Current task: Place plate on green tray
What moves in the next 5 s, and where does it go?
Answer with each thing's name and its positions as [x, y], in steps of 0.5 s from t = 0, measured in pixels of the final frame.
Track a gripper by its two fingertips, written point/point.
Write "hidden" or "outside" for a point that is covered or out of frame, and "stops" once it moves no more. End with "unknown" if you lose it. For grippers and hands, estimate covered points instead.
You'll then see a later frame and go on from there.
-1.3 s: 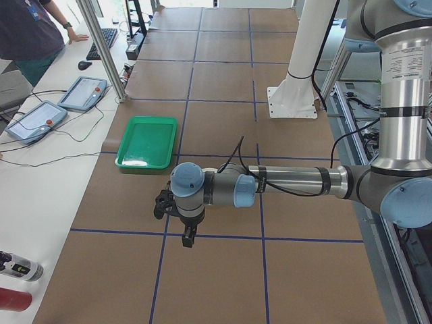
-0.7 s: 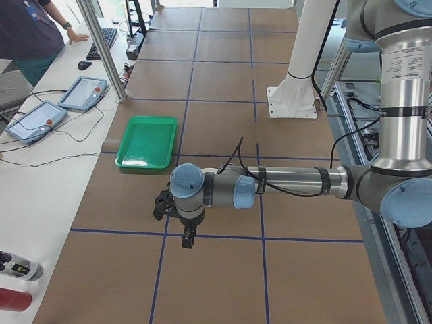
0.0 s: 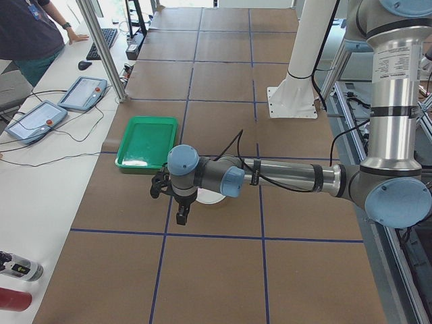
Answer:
white plate with yellow utensil: [210, 186] [210, 186] [210, 186] [210, 186] [210, 186] [212, 177] [216, 158] [193, 142] [171, 136] [153, 136] [152, 138]
black robot gripper: [181, 225]/[182, 220] [192, 221]/[193, 216] [201, 218]/[201, 213] [203, 214]/[203, 209] [206, 210]/[206, 205] [207, 198]/[207, 194] [208, 179]/[208, 175] [182, 159]/[182, 156] [162, 153]/[162, 149] [148, 153]/[148, 149] [150, 154]/[150, 151]

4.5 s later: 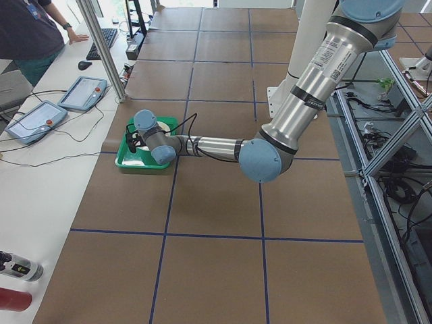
black robot gripper: [148, 153]/[148, 149] [150, 154]/[150, 151] [152, 156]/[152, 152] [153, 156]/[153, 152] [154, 153]/[155, 148] [155, 150]/[157, 145] [158, 173]/[160, 168] [165, 200]/[167, 195] [177, 217]/[178, 213] [189, 235]/[190, 230] [196, 245]/[196, 240]

